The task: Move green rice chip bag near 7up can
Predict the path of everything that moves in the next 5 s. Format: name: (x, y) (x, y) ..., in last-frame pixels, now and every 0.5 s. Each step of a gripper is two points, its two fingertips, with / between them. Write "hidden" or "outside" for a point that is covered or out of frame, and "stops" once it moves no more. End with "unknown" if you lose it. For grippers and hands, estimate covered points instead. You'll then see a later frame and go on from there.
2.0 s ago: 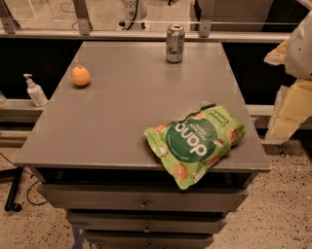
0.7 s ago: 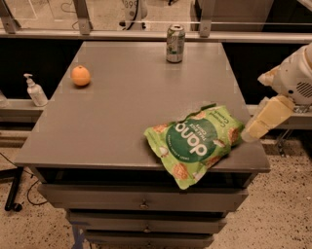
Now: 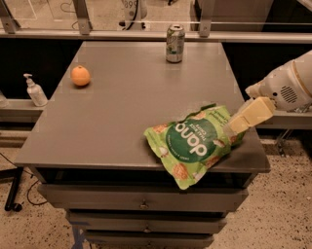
green rice chip bag: (194, 142) (194, 142) (193, 141) (190, 140) (190, 139) (200, 133) (207, 123) (208, 113) (213, 89) (207, 85) (202, 81)
robot gripper: (227, 130)/(247, 91) (219, 138)/(238, 105) (215, 138)/(229, 114) (212, 136)/(219, 122) (213, 133)/(217, 124) (224, 124)/(227, 116) (231, 112)/(234, 106) (232, 105)/(235, 99) (236, 83)/(238, 78) (226, 78)/(228, 73) (218, 75)/(220, 71)

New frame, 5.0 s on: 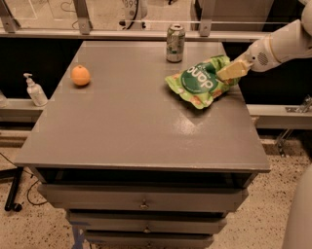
green rice chip bag: (202, 81) (203, 78) (206, 59) (207, 44) (203, 47) (196, 57) (189, 64) (188, 65) stops
robot gripper: (218, 75)/(220, 71) (220, 71)/(222, 67) (226, 51)/(227, 47) (229, 37)/(230, 34) (223, 40)/(225, 36) (213, 48)/(215, 45) (206, 54)/(208, 51) (204, 57)/(206, 53) (203, 58)/(205, 54) (201, 60)/(205, 53) (197, 65)/(209, 51)

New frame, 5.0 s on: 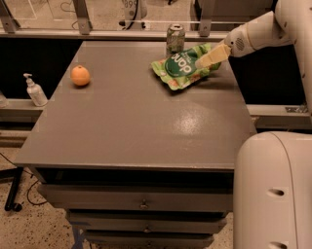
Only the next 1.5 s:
robot gripper: (197, 65)/(209, 51) (210, 62)/(226, 44) (240, 69)/(257, 42) (261, 78)/(278, 43)

